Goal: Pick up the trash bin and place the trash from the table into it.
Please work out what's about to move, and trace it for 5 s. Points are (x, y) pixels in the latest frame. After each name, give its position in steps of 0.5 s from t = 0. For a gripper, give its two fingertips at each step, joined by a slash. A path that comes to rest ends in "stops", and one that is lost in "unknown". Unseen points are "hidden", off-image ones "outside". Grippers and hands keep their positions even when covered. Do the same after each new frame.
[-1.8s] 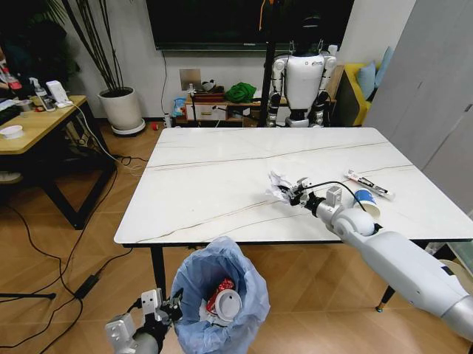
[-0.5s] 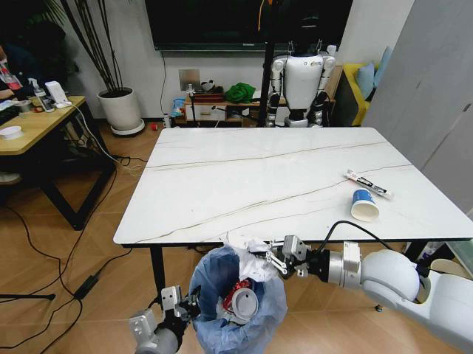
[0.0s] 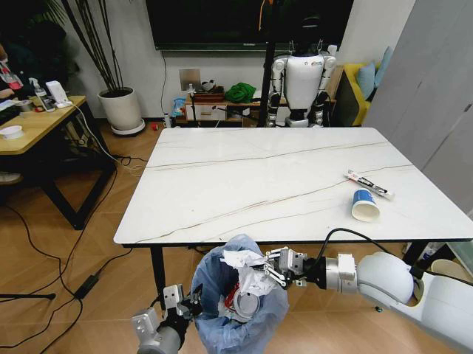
trash bin with blue liner: (239, 298) (245, 298) (242, 299) (238, 299) (230, 296) (225, 293) (221, 289) (217, 289) (214, 290) stops
crumpled white paper: (250, 271) (248, 268) (235, 289) (223, 305) (214, 302) (210, 297) (206, 292) (203, 291) (200, 293) stops
blue paper cup: (364, 205) (364, 205) (364, 205) (364, 205) (364, 205) (364, 205) (364, 205) (364, 205) (364, 205) (357, 205) (346, 206)
long black and white wrapper: (369, 184) (369, 184) (369, 184) (369, 184) (369, 184) (369, 184) (369, 184) (369, 184) (369, 184) (363, 184) (353, 185)
white plastic lid: (247, 302) (251, 302) (248, 303) (244, 303) (237, 301) (233, 295) (229, 290) (226, 289) (223, 290) stops
red wrapper: (237, 293) (241, 294) (239, 292) (236, 290) (230, 287) (226, 283) (222, 278) (219, 277) (217, 278) stops
robot's left gripper: (200, 286)/(200, 286) (205, 286)/(205, 286) (203, 283)/(203, 283) (196, 288)/(196, 288) (189, 283)/(189, 283) (186, 279)/(186, 279) (182, 275)/(182, 275) (178, 277)/(178, 277) (174, 280)/(174, 280) stops
robot's right gripper: (244, 262)/(244, 263) (245, 252)/(242, 268) (250, 247)/(246, 284) (279, 185)/(262, 210) (356, 154)/(331, 165) (387, 186)/(362, 196) (412, 203)/(384, 208) (432, 218)/(402, 221) (427, 235)/(398, 237) (422, 239)/(394, 240) (422, 239)/(394, 240)

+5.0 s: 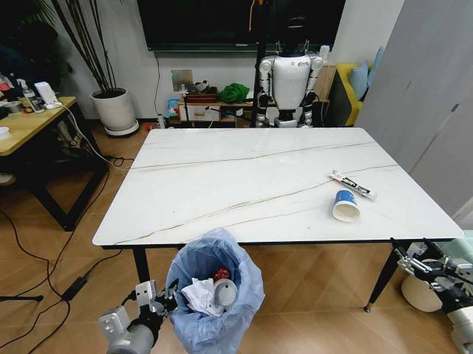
trash bin with blue liner: (215, 292) (215, 292) (217, 295) (214, 297) (209, 297) (207, 296) (206, 295) (211, 295) (220, 294) (231, 291) (243, 291)
crumpled white paper: (202, 296) (202, 296) (203, 300) (200, 304) (196, 304) (194, 303) (193, 302) (197, 301) (206, 300) (218, 294) (230, 296)
blue paper cup: (346, 206) (333, 206) (321, 206) (318, 206) (319, 206) (319, 206) (321, 207) (313, 213) (281, 228) (264, 258) (259, 277)
long black and white wrapper: (353, 185) (341, 185) (331, 185) stops
white plastic lid: (225, 293) (225, 293) (226, 296) (224, 301) (219, 300) (217, 298) (216, 298) (220, 297) (229, 297) (241, 292) (253, 294)
red wrapper: (217, 281) (217, 281) (219, 285) (216, 288) (212, 288) (209, 287) (209, 286) (213, 285) (222, 285) hidden hidden
robot's left gripper: (176, 281)/(176, 281) (175, 281)/(176, 281) (177, 282)/(177, 282) (177, 289)/(177, 289) (167, 289)/(167, 289) (167, 290)/(167, 290) (166, 289)/(166, 289) (167, 289)/(168, 289) (178, 288)/(178, 288) (194, 278)/(194, 278) (204, 279)/(204, 279)
robot's right gripper: (422, 239)/(394, 240) (421, 237)/(394, 238) (418, 238)/(391, 240) (388, 221)/(362, 226) (345, 211)/(323, 217) (342, 206)/(320, 211) (336, 202)/(326, 204) (335, 204)/(334, 204) (307, 201)/(307, 202) (262, 260)/(262, 260) (268, 255)/(268, 255)

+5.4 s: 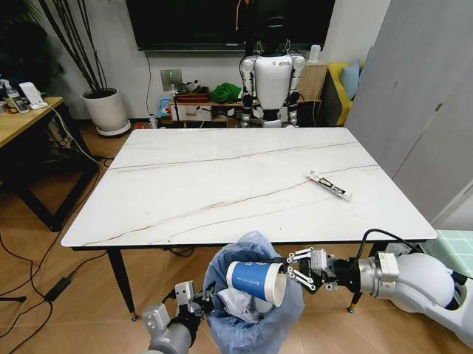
trash bin with blue liner: (253, 294) (253, 295) (239, 297) (224, 296) (216, 296) (211, 296) stops
crumpled white paper: (239, 303) (237, 304) (223, 305) (208, 305) (201, 306) (196, 306) stops
blue paper cup: (256, 281) (256, 284) (245, 285) (231, 283) (224, 284) (219, 283) stops
white plastic lid: (262, 300) (260, 303) (247, 307) (233, 305) (225, 305) (221, 305) stops
robot's left gripper: (213, 284)/(213, 284) (212, 286)/(212, 286) (199, 288)/(199, 288) (183, 288)/(183, 288) (175, 291)/(175, 291) (169, 290)/(169, 290) stops
robot's right gripper: (264, 265)/(264, 265) (269, 258)/(268, 276) (287, 210)/(278, 239) (346, 173)/(326, 187) (358, 185)/(339, 193) (357, 188)/(338, 195) (354, 188)/(334, 195) (354, 191)/(335, 196) (351, 192)/(333, 196) (345, 193)/(338, 195) (343, 194)/(342, 194)

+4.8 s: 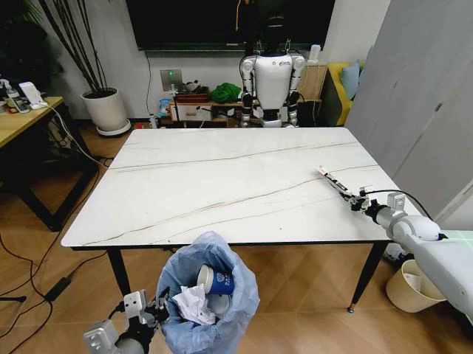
trash bin with blue liner: (208, 295) (211, 296) (212, 294) (213, 293) (218, 294) (229, 298) (244, 304) (247, 309) (221, 305) (207, 302) (201, 299)
crumpled white paper: (193, 304) (197, 305) (198, 302) (198, 302) (203, 302) (214, 306) (229, 312) (231, 322) (206, 316) (192, 312) (187, 309)
blue paper cup: (216, 282) (220, 283) (220, 280) (221, 279) (226, 280) (236, 285) (249, 291) (253, 297) (229, 291) (217, 286) (211, 283)
long black and white wrapper: (335, 182) (336, 174) (313, 162) (281, 186) (256, 243) (248, 277) (253, 288) (250, 302) (226, 297) (212, 294) (207, 291)
white plastic lid: (218, 303) (222, 304) (222, 300) (223, 300) (228, 302) (231, 302) hidden hidden hidden hidden hidden
robot's left gripper: (166, 290)/(167, 290) (171, 290)/(171, 290) (172, 288)/(172, 288) (173, 286)/(173, 286) (175, 286)/(175, 286) (198, 298)/(199, 298) (208, 299)/(208, 299) (203, 301)/(203, 301) (181, 298)/(181, 298) (166, 294)/(166, 294) (159, 292)/(159, 292)
robot's right gripper: (343, 194)/(342, 194) (345, 188)/(345, 188) (328, 179)/(328, 179) (311, 185)/(311, 185) (286, 249)/(286, 250) (278, 289)/(278, 289) (281, 299)/(281, 304) (284, 274)/(281, 304) (330, 192)/(311, 224) (403, 202)/(376, 215) (431, 236)/(399, 240)

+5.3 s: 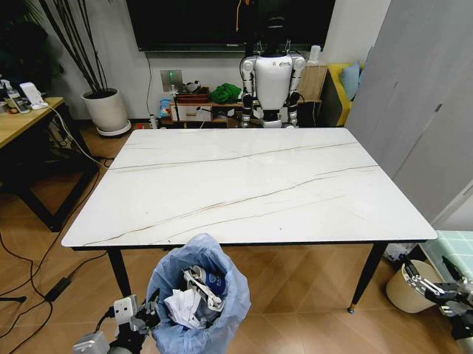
trash bin with blue liner: (198, 297) (199, 301) (197, 304) (191, 305) (192, 305) (193, 305) (192, 306) (193, 306) (194, 307) (192, 307) (188, 307)
crumpled white paper: (183, 308) (185, 311) (182, 315) (175, 316) (176, 316) (177, 316) (177, 317) (178, 318) (178, 318) (177, 320) (174, 320)
blue paper cup: (208, 282) (209, 286) (206, 289) (198, 289) (200, 290) (201, 291) (200, 291) (201, 291) (202, 292) (201, 294) (197, 295)
long black and white wrapper: (204, 290) (204, 292) (202, 298) (195, 301) (197, 302) (198, 303) (197, 303) (198, 303) (198, 304) (196, 305) (192, 304)
robot's left gripper: (157, 291)/(157, 291) (157, 293)/(158, 293) (155, 296)/(156, 296) (150, 297)/(150, 297) (152, 298)/(152, 298) (152, 297)/(152, 297) (152, 298)/(152, 298) (152, 298)/(152, 298) (153, 300)/(154, 300) (152, 302)/(152, 302) (149, 304)/(149, 304)

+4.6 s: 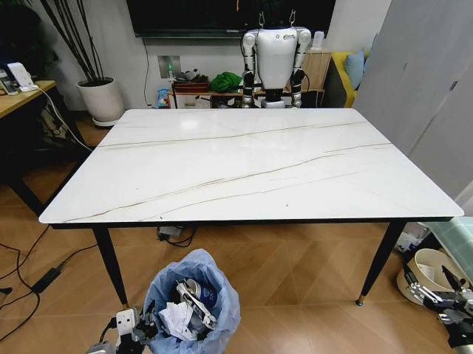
trash bin with blue liner: (191, 307) (187, 307) (185, 307) stops
blue paper cup: (200, 294) (196, 295) (194, 296) (193, 296) stops
long black and white wrapper: (196, 305) (191, 304) (190, 304) (188, 305) (188, 304) stops
robot's left gripper: (152, 303)/(152, 303) (148, 306)/(148, 305) (146, 306)/(146, 306) stops

